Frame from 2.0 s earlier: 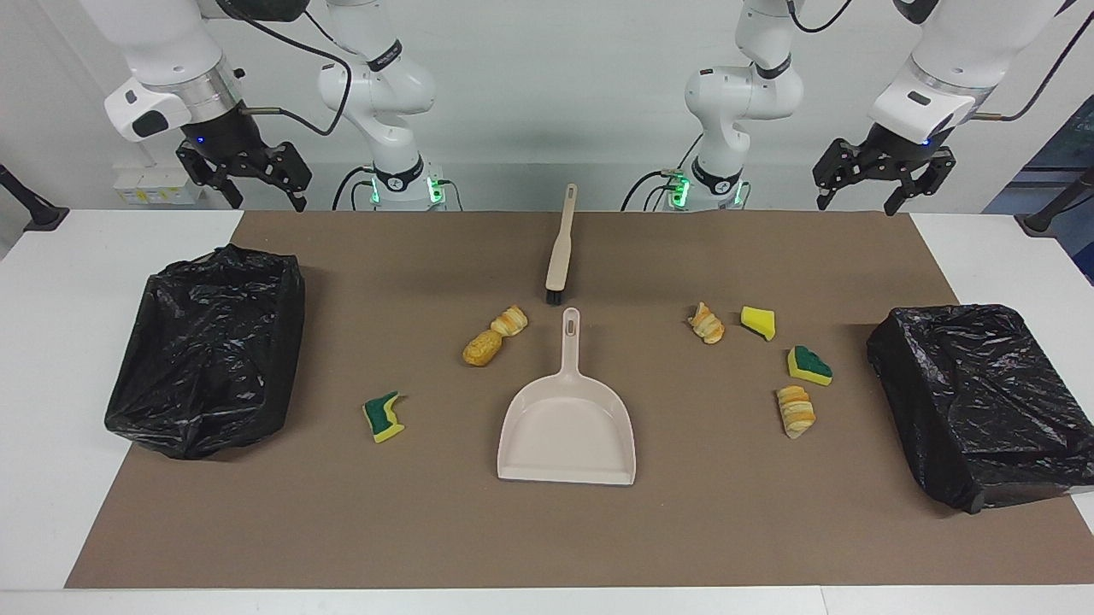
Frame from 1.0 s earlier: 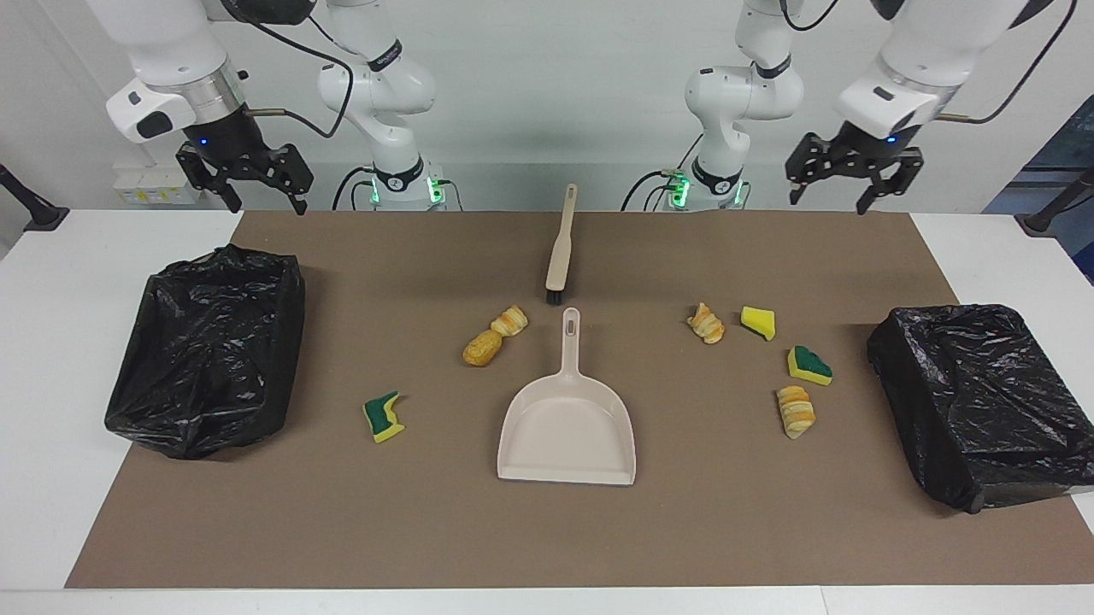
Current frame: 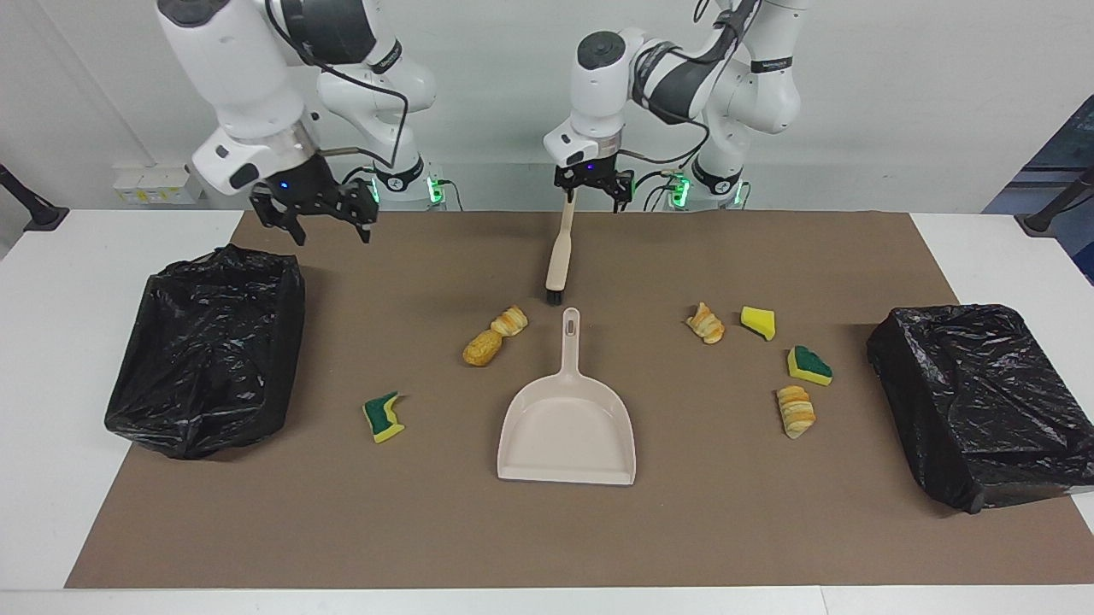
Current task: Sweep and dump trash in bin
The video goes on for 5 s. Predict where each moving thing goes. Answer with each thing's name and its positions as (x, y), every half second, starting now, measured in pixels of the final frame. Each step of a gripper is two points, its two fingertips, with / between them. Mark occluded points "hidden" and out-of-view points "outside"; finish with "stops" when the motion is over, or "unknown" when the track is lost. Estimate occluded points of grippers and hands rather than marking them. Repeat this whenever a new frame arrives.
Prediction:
beige dustpan: (568, 417) (568, 417) (568, 417) (568, 417) (568, 416) (573, 417) (583, 422) (567, 405) (551, 370) (549, 347) (557, 338)
beige hand brush: (561, 249) (561, 249) (561, 249) hidden hidden (686, 276) (756, 306) (839, 364) (842, 389) (797, 359) (789, 320)
yellow sponge piece: (759, 321) (759, 321) (759, 321) (759, 321) (759, 321) (759, 321) (759, 321) (759, 321) (759, 321) (745, 314) (732, 307)
green and yellow sponge piece: (809, 364) (809, 364) (809, 364) (809, 364) (809, 364) (809, 364) (809, 364) (809, 364) (807, 363) (776, 343) (749, 326)
large striped bread piece: (795, 410) (795, 410) (795, 410) (795, 410) (795, 410) (795, 410) (795, 410) (795, 410) (789, 406) (755, 376) (726, 352)
robot's left gripper: (571, 201)/(613, 210) (551, 205)/(588, 214) (554, 209)/(580, 215) (563, 211)/(573, 214) (606, 206)/(618, 208) (699, 237)/(712, 235) (797, 280)/(811, 280) (850, 326)/(865, 327) (842, 335)/(855, 341) (808, 293)/(820, 300) (796, 262)/(810, 265)
robot's right gripper: (307, 243)/(366, 241) (421, 280)/(475, 284) (504, 316)/(554, 323) (550, 335)/(598, 341) (550, 345)/(592, 350) (563, 342)/(579, 342) (532, 342)/(548, 336) (480, 336)/(491, 325) (470, 323)/(474, 309) (478, 322)/(480, 309) (484, 334)/(484, 320)

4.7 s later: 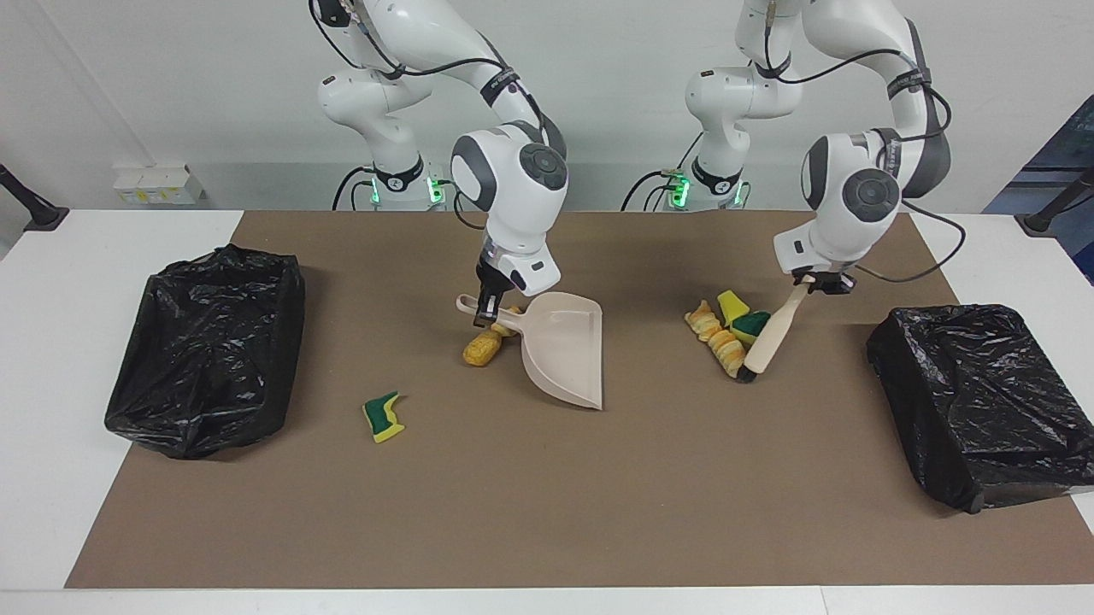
beige hand brush: (773, 333) (804, 308) (789, 301) (715, 315) (638, 310) (602, 298) (642, 330) (676, 362) (638, 334) (598, 301) (606, 291)
small croissant piece: (703, 321) (703, 321) (703, 321) (653, 321) (593, 319) (557, 316) (556, 316) (553, 315) (549, 314) (540, 312) (537, 315)
yellow sponge piece: (733, 307) (730, 306) (730, 306) (680, 311) (615, 307) (576, 301) (585, 309) (589, 316) (583, 315) (569, 300) (566, 299)
green and yellow sponge piece: (750, 326) (747, 326) (747, 326) (686, 342) (612, 348) (568, 345) (565, 347) (558, 347) (551, 345) stops
large striped bread piece: (728, 352) (725, 352) (725, 352) (683, 373) (650, 385) (638, 386) (638, 386) (634, 380) (605, 352) (571, 326) (564, 327)
robot's left gripper: (795, 279)/(808, 285) (789, 253)/(802, 252) (749, 254)/(761, 250) (685, 275)/(696, 273) (612, 258)/(624, 258) (598, 249)/(610, 250) (667, 294)/(680, 297) (699, 325)/(711, 331) (664, 289)/(674, 295) (613, 253)/(623, 259) (622, 240)/(634, 244)

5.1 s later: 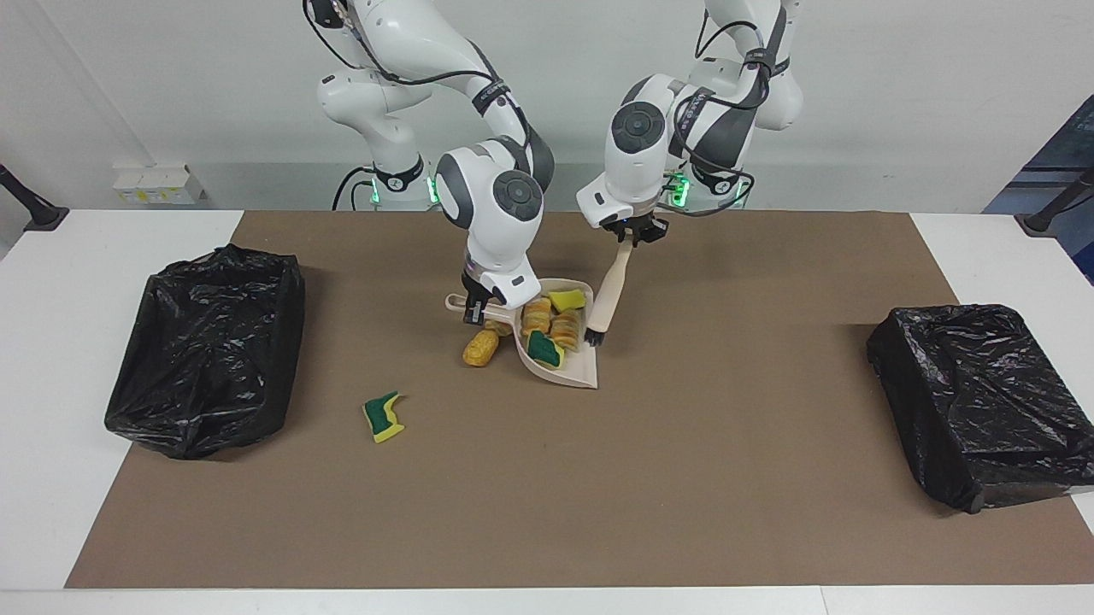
beige dustpan: (542, 330) (532, 328) (496, 322) (417, 325) (290, 316) (189, 313) (159, 314) (126, 291) (230, 303) (339, 345) (445, 382)
beige hand brush: (610, 290) (627, 272) (619, 246) (614, 244) stops
small croissant piece: (537, 316) (526, 316) (490, 309) (412, 310) (289, 300) (199, 298) (204, 313) (240, 323) hidden (251, 326) (251, 326)
yellow sponge piece: (566, 299) (555, 295) (521, 285) (449, 286) (331, 280) (244, 283) (254, 300) (240, 302) hidden (238, 306) (238, 306)
green and yellow sponge piece: (545, 349) (535, 351) (499, 346) (409, 353) (280, 345) (187, 341) (193, 355) (220, 370) stops
large striped bread piece: (564, 328) (555, 326) (521, 319) (441, 322) (316, 315) (229, 317) (240, 342) (254, 357) hidden (256, 359) (256, 359)
robot's left gripper: (620, 239)/(632, 242) (633, 223)/(645, 223) (611, 202)/(622, 202) (603, 198)/(614, 198) (601, 206)/(612, 206) (595, 210)/(618, 209) (642, 244)/(686, 247) (768, 255)/(822, 262) (838, 222)/(900, 229) stops
robot's right gripper: (468, 323)/(470, 309) (456, 328)/(457, 314) (418, 329)/(419, 314) (328, 325)/(333, 309) (190, 310)/(198, 294) (56, 286)/(67, 270) (29, 282)/(38, 265) outside (119, 254)/(132, 239) (254, 277)/(271, 265) (409, 298)/(427, 293)

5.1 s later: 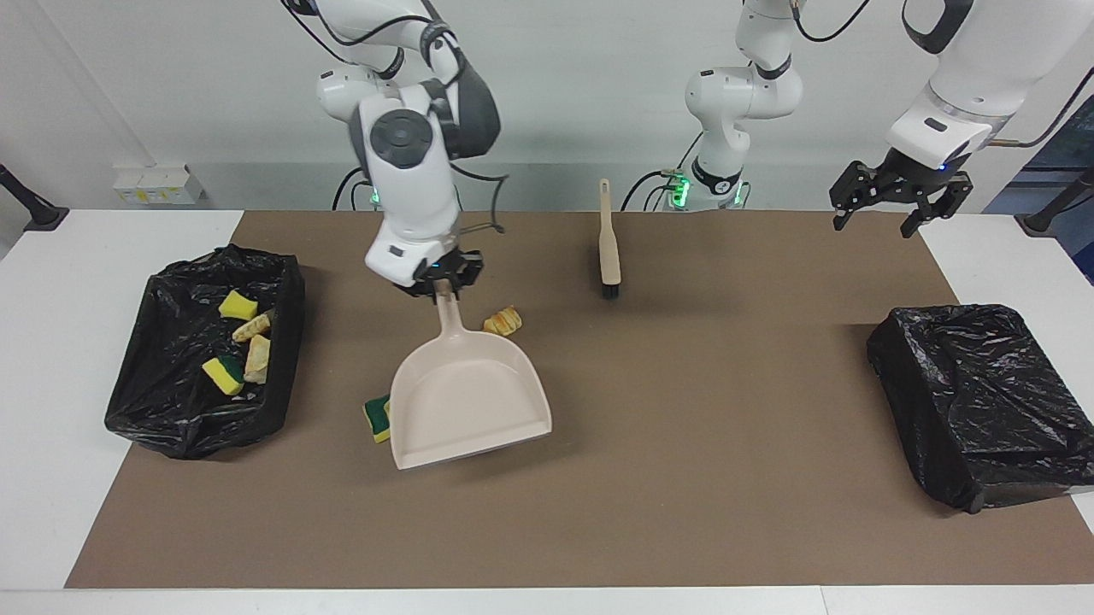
beige dustpan: (467, 389) (512, 386) (592, 399) (605, 403) stops
beige hand brush: (609, 244) (609, 244) hidden hidden (609, 244) (609, 244) (609, 244) (609, 244) (607, 244) (585, 237) (538, 234)
robot's left gripper: (843, 226)/(905, 232) (844, 224)/(906, 230) (848, 223)/(911, 229) (849, 224)/(912, 230) (850, 225)/(913, 230) (850, 225)/(913, 230) (840, 228)/(903, 234) (836, 228)/(899, 235) (822, 230)/(883, 238) (810, 231)/(871, 239) (700, 266)/(756, 272)
robot's right gripper: (436, 301)/(454, 297) (539, 309)/(556, 309) (592, 325)/(608, 325) (589, 317)/(623, 316) (600, 262)/(645, 262) (591, 224)/(630, 225) (588, 211)/(617, 212) (592, 207)/(618, 208) (601, 206)/(612, 206) (591, 199)/(602, 200) (509, 188)/(522, 189)

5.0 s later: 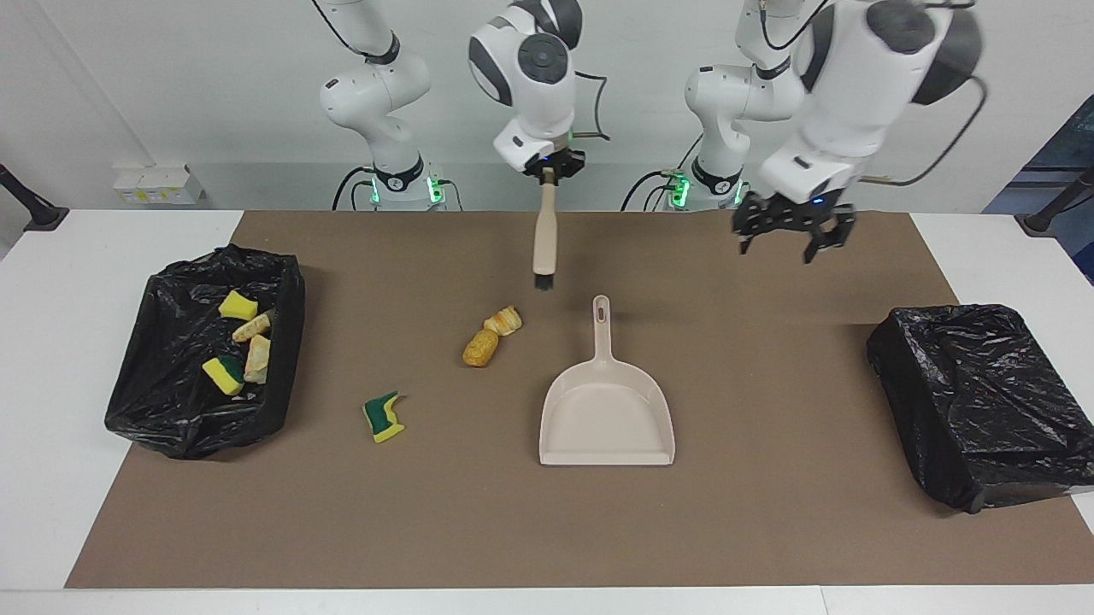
beige dustpan: (605, 403) (605, 403) (605, 403) (604, 404) (602, 398) (609, 367) (603, 326) (597, 318) (597, 323) (597, 330) (602, 336)
beige hand brush: (545, 231) (456, 274) (363, 354) (342, 413) (375, 398) (413, 379) (438, 342) (478, 331) (519, 314) (560, 296) (541, 287)
torn green and yellow sponge: (383, 417) (383, 417) (383, 417) (386, 415) (405, 406) (439, 393) (470, 375) (507, 368) (549, 363) (592, 358) (593, 364)
golden oval bread roll: (480, 347) (480, 347) (480, 347) (480, 347) (480, 347) (480, 347) (492, 345) (512, 338) (553, 334) (598, 330) (610, 337)
small striped bread piece: (503, 321) (503, 321) (503, 321) (503, 321) (503, 321) (503, 321) (504, 320) (509, 318) (546, 313) (589, 307) (601, 312)
robot's left gripper: (710, 263)/(767, 269) (598, 310)/(647, 314) (586, 325)/(630, 328) (590, 329)/(620, 331) (628, 322)/(644, 327) (671, 292)/(681, 303) (667, 279)/(674, 291) (664, 278)/(671, 290) (661, 277)/(667, 289) (666, 291)/(672, 303) (677, 310)/(682, 322)
robot's right gripper: (517, 186)/(529, 186) (409, 242)/(423, 241) (323, 313)/(337, 311) (305, 362)/(319, 359) (351, 336)/(364, 333) (416, 308)/(428, 307) (435, 284)/(447, 284) (477, 280)/(489, 280) (540, 259)/(551, 258) (558, 244)/(569, 242) (518, 234)/(530, 231)

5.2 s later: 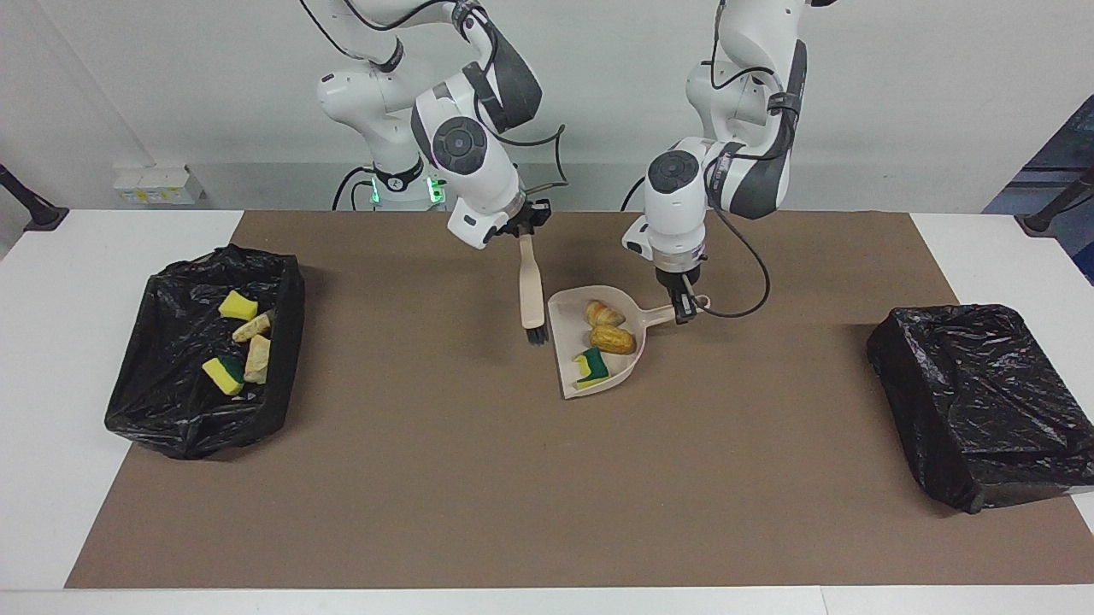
beige dustpan: (605, 338) (650, 340) (770, 337) (855, 341) (971, 355) (1036, 360) (1057, 355) (1068, 338) (1011, 345) (876, 361) (745, 393)
beige hand brush: (530, 285) (520, 275) (572, 248) (583, 244) stops
torn green and yellow sponge: (590, 367) (632, 371) (761, 371) (858, 377) (992, 391) (1042, 397) (1028, 396) (976, 405) stops
golden oval bread roll: (612, 340) (657, 343) (778, 341) (864, 342) (991, 353) (1021, 361) (980, 364) (985, 364) hidden (983, 364) (983, 364)
small striped bread piece: (603, 314) (649, 316) (756, 312) (831, 314) (948, 327) (994, 333) (984, 333) (968, 337) hidden (968, 338) (968, 338)
robot's left gripper: (694, 315)/(698, 328) (766, 318)/(772, 332) (866, 308)/(877, 321) (985, 297)/(1001, 310) (1082, 292)/outside outside outside outside outside (984, 312)/(996, 328) (814, 330)/(827, 343)
robot's right gripper: (507, 229)/(520, 227) (524, 212)/(536, 210) (570, 204)/(581, 203) (571, 210)/(581, 210) (562, 203)/(573, 203) (571, 205)/(581, 204) (570, 202)/(591, 201) (541, 220)/(586, 216) (455, 261)/(506, 256) (311, 283)/(369, 277) (219, 249)/(281, 246)

